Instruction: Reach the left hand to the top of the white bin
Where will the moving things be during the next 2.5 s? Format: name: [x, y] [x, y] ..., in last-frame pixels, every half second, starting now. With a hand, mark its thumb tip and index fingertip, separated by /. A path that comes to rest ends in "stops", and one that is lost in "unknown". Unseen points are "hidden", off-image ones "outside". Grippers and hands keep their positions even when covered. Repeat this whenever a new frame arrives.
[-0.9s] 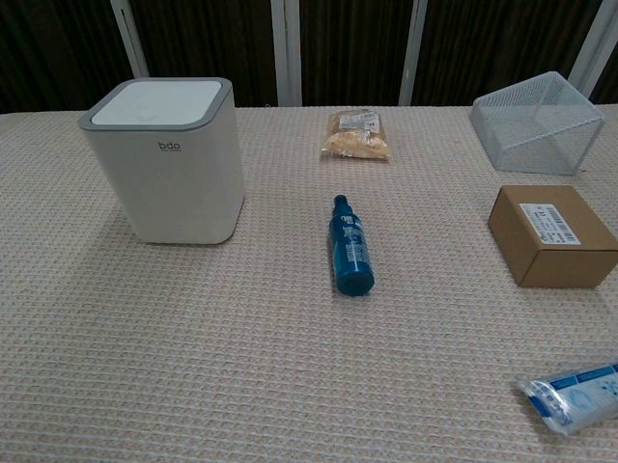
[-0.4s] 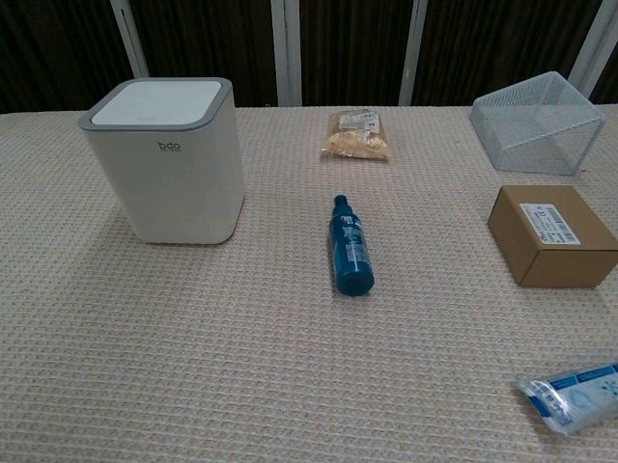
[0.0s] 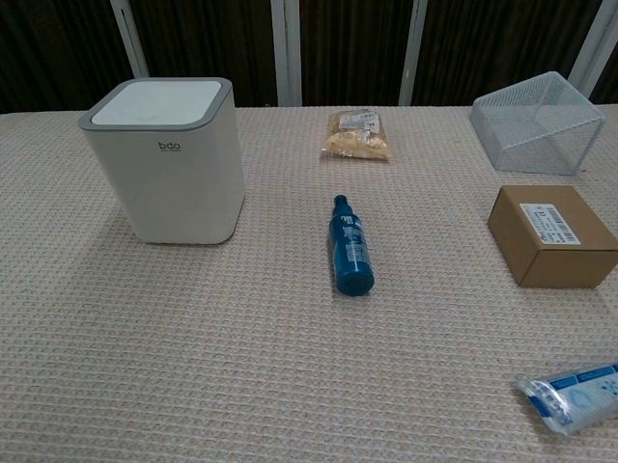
left robot hand: outside outside outside [93, 121]/[141, 95] [109, 138]/[151, 115] [106, 125]/[150, 97]

